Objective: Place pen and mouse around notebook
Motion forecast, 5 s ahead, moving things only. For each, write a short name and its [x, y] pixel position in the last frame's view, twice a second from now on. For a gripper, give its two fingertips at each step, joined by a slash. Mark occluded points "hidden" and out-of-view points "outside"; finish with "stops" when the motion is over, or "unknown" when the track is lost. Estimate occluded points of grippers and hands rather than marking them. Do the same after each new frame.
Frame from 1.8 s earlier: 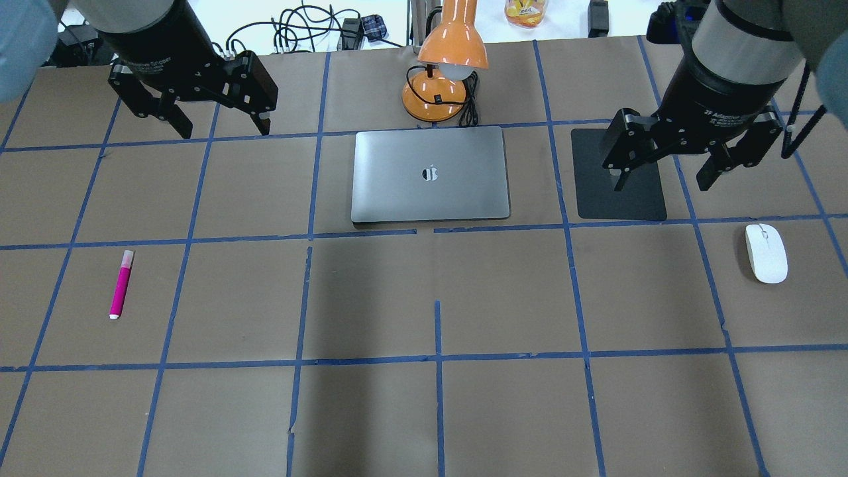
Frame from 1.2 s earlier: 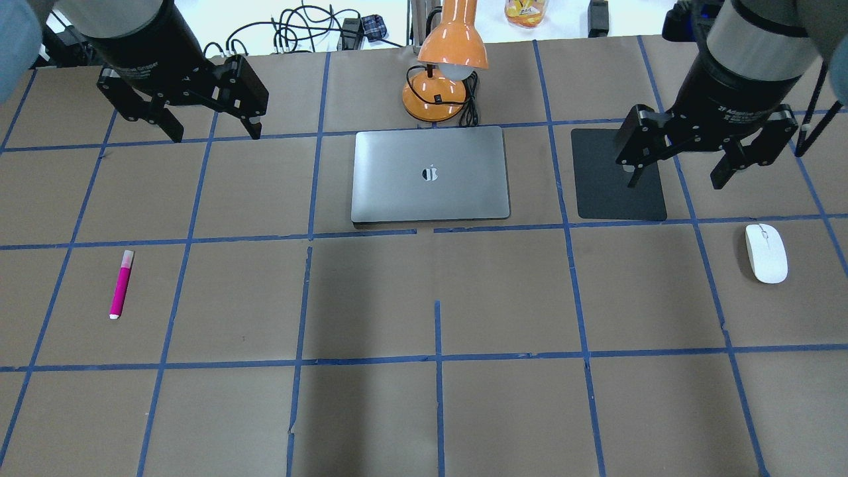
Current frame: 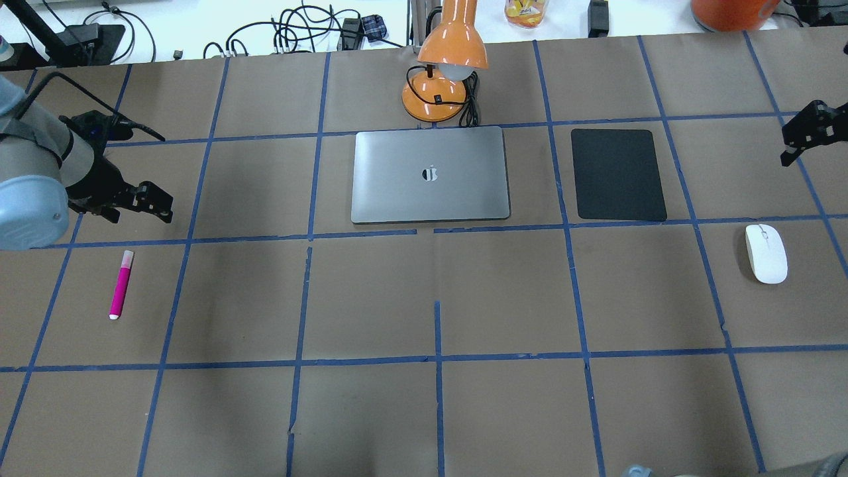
pink pen: [121, 285] [121, 285] [122, 285] [127, 285] [131, 283] [154, 270] [221, 256] [321, 261] [399, 281] [419, 287] [440, 293]
white computer mouse: [766, 253] [766, 253] [766, 253] [766, 253] [766, 253] [766, 253] [766, 253] [766, 253] [767, 251] [772, 246] [777, 240]
robot's left gripper: [120, 217]/[169, 217] [114, 254]/[158, 254] [118, 259]/[159, 259] [136, 261]/[148, 261] [136, 259]/[144, 259] [145, 250]/[153, 248] [200, 241]/[208, 237] [304, 252]/[310, 245] [385, 287]/[388, 278] [414, 297]/[416, 289] [413, 295]/[417, 276]
robot's right gripper: [784, 161]/[847, 171] [770, 192]/[826, 198] [750, 216]/[802, 220] [747, 235]/[796, 239] [748, 242]/[798, 247] [745, 243]/[794, 248] [743, 243]/[791, 248] [741, 244]/[789, 249] [741, 246]/[783, 250] [746, 246]/[777, 249] [753, 235]/[785, 237]

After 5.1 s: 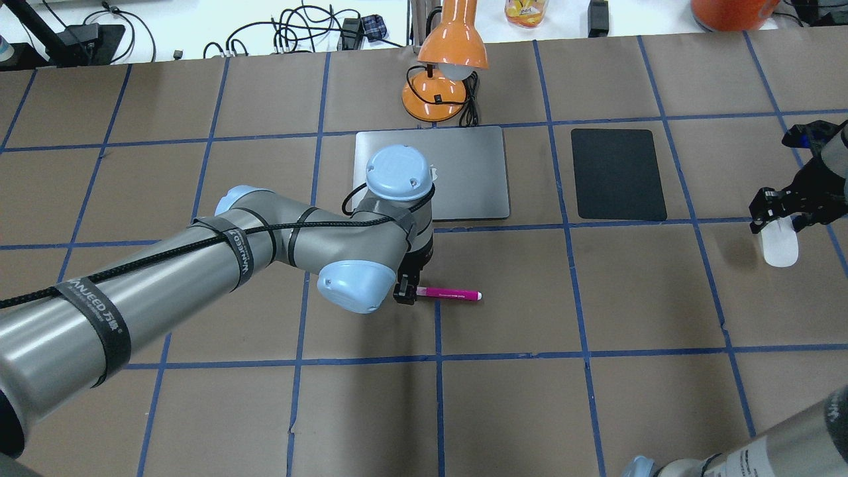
white computer mouse: [778, 238] [739, 200] [700, 162] [669, 147] [645, 154] [623, 160] stops
robot's left gripper: [410, 295]/[416, 269] [361, 244]/[389, 206] [299, 160]/[354, 143] [265, 145]/[330, 145] [226, 135]/[294, 140] [194, 128]/[263, 130] stops
robot's right gripper: [754, 229]/[786, 231] [726, 189]/[759, 188] [675, 148]/[707, 146] [637, 134]/[668, 133] [612, 145]/[640, 147] [606, 155]/[634, 157] [604, 158]/[632, 159] [597, 145]/[641, 146] [604, 118]/[657, 118] [599, 136]/[667, 141] [610, 156]/[684, 162]

